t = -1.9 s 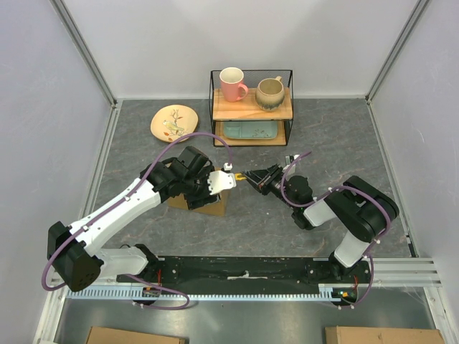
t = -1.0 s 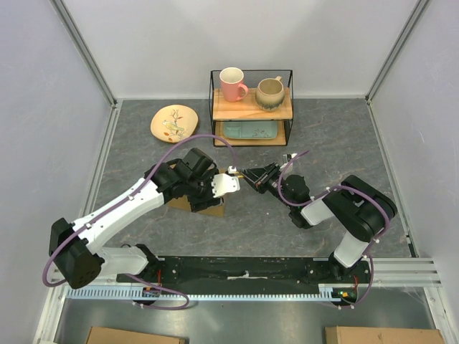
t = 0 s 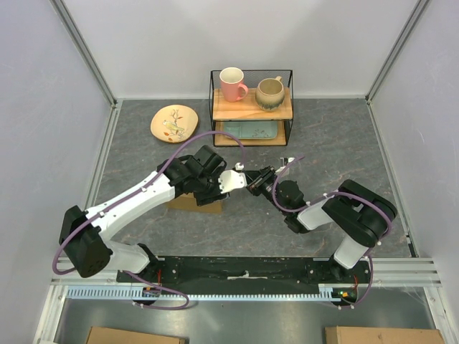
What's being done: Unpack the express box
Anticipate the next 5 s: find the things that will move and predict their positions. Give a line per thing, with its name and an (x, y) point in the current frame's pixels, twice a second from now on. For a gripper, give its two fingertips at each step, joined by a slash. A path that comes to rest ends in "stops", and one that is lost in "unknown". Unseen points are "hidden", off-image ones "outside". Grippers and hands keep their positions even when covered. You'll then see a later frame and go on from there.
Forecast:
brown cardboard box: (196, 188) (200, 188) (199, 188) (198, 189) (189, 193) (187, 195) (182, 201) (180, 209) stops
yellow utility knife: (245, 178) (247, 182) (245, 185) (243, 188) (234, 188) (232, 188) (230, 188) (224, 221) (238, 211) (240, 197) (222, 188)
robot's left gripper: (209, 186)/(211, 199) (208, 186)/(211, 199) (206, 189)/(209, 200) (203, 192)/(206, 203) (197, 195)/(200, 205) (193, 199)/(196, 208) (190, 202)/(194, 210) (200, 156)/(210, 180) (187, 168)/(188, 195) (185, 179)/(178, 204) (187, 188)/(179, 212)
robot's right gripper: (234, 173)/(235, 173) (238, 177)/(239, 178) (235, 179)/(236, 180) (232, 183)/(232, 183) (225, 183)/(225, 184) (220, 186)/(221, 187) (217, 188)/(218, 188) (219, 224)/(220, 224) (240, 199)/(241, 199) (240, 196)/(241, 196) (216, 182)/(217, 182)

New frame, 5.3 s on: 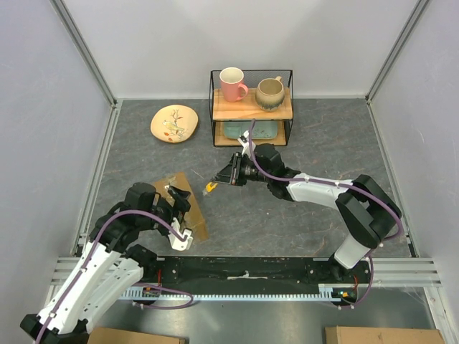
yellow utility knife: (216, 183) (207, 184) (201, 186) (207, 193) (209, 196) (210, 197) (210, 199) (210, 198) (210, 198) (214, 200) (251, 195)
robot's left gripper: (190, 194)/(183, 217) (197, 200)/(190, 220) (198, 203)/(192, 221) (197, 204)/(191, 222) (197, 205)/(193, 219) (196, 204)/(195, 218) (197, 204)/(197, 215) (202, 200)/(203, 204) (203, 200)/(203, 203) (203, 201)/(203, 203) (202, 192)/(202, 192)
robot's right gripper: (213, 180)/(214, 180) (197, 182)/(197, 182) (196, 185)/(197, 185) (207, 184)/(209, 184) (209, 197)/(210, 196) (203, 200)/(204, 199) (203, 199)/(204, 198) (205, 196)/(207, 195) (205, 196)/(207, 195) (208, 198)/(209, 197) (256, 180)/(257, 180)

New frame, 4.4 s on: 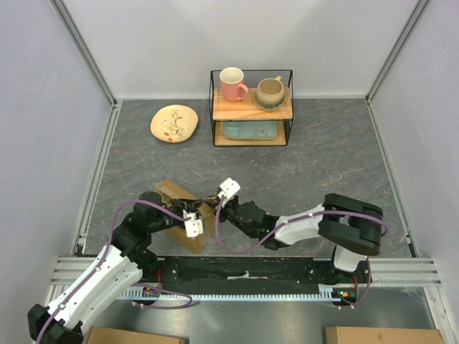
brown cardboard box: (184, 216) (189, 211) (194, 205) (201, 207) (205, 208) (207, 211) (207, 212) (205, 209) (202, 207) (198, 212) (200, 214)
yellow utility knife: (210, 201) (247, 196) (283, 190) (285, 189) (281, 181) (278, 178) stops
robot's left gripper: (203, 201)/(203, 203) (202, 193)/(202, 193) (205, 179)/(205, 179) (213, 180)/(213, 180) (219, 182)/(219, 182) (227, 190)/(227, 190) (229, 194)/(229, 194) (228, 198)/(228, 198) (224, 202)/(224, 202) (222, 204)/(222, 204) (221, 209)/(221, 209)
robot's right gripper: (206, 199)/(208, 198) (251, 179)/(253, 178) (280, 185)/(281, 186) (275, 180)/(289, 187) (284, 191)/(302, 194) (226, 235)/(232, 209) (219, 232)/(226, 206) (220, 233)/(226, 207) (218, 239)/(220, 214) (210, 233)/(210, 222) (212, 231)/(212, 231)

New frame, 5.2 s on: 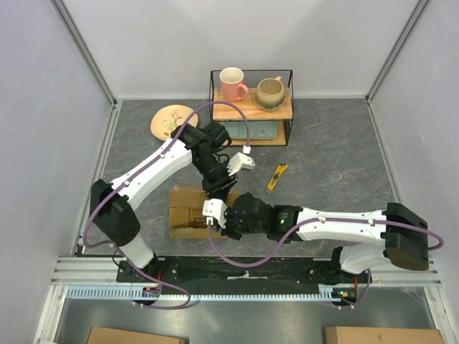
brown cardboard box: (202, 213) (210, 201) (215, 195) (215, 197) (217, 199) (218, 201) (219, 203) (219, 205) (218, 201) stops
robot's left gripper: (223, 200)/(224, 207) (215, 140)/(225, 160) (215, 154)/(215, 177) (217, 175)/(214, 195) (220, 182)/(217, 200) (228, 185)/(223, 203) (228, 192)/(224, 206) (226, 194)/(222, 211) (226, 185)/(222, 203) (225, 170)/(222, 191) (214, 156)/(212, 180)
robot's right gripper: (214, 230)/(214, 230) (217, 203)/(217, 203) (217, 199)/(217, 199) (219, 197)/(219, 197) (222, 199)/(222, 199) (224, 200)/(224, 200) (228, 204)/(228, 204) (226, 205)/(226, 205) (220, 198)/(220, 198) (216, 189)/(216, 189) (221, 196)/(221, 196)

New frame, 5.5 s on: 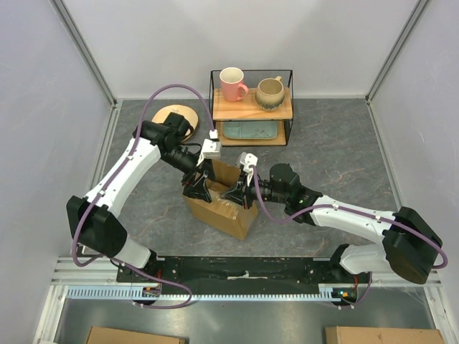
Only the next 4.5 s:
brown cardboard box: (222, 200) (216, 204) (210, 209) (208, 217) (209, 217) (209, 211) (210, 202) (209, 199) (208, 202) (207, 204)
robot's left gripper: (216, 181)/(212, 201) (221, 194)/(215, 212) (219, 207)/(217, 213) (218, 208)/(217, 212) (217, 209)/(215, 215) (218, 206)/(215, 216) (222, 208)/(212, 231) (213, 215)/(207, 237) (220, 207)/(216, 230) (219, 211)/(217, 230)
robot's right gripper: (221, 196)/(221, 196) (217, 194)/(217, 194) (215, 190)/(217, 186) (238, 196)/(242, 188) (236, 207)/(245, 196) (233, 203)/(233, 203) (228, 187)/(228, 187) (230, 189)/(230, 189) (227, 190)/(227, 190) (224, 194)/(224, 194)

